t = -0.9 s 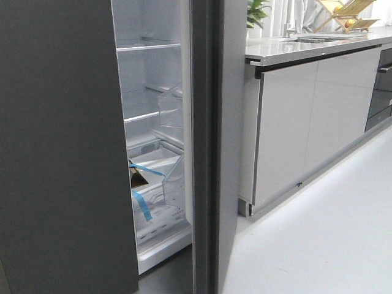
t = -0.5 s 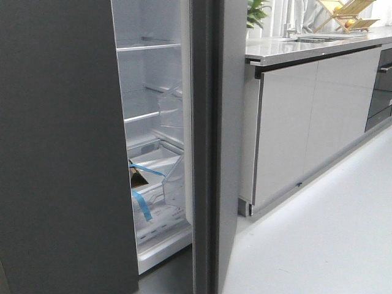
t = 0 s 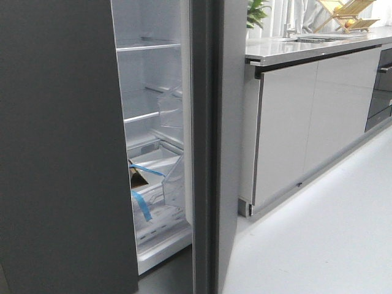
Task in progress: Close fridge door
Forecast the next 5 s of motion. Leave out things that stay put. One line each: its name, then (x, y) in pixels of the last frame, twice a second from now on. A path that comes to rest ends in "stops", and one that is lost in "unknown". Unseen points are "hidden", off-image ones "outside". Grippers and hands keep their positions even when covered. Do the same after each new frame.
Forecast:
dark gray fridge door: (211, 140) (211, 141) (210, 142) (210, 144) (207, 145) (202, 146) (197, 147) stops

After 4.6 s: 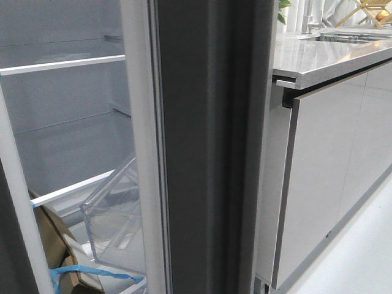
dark gray fridge door: (198, 147) (194, 147) (190, 147) (186, 147) (165, 145) (145, 144) (140, 142) stops

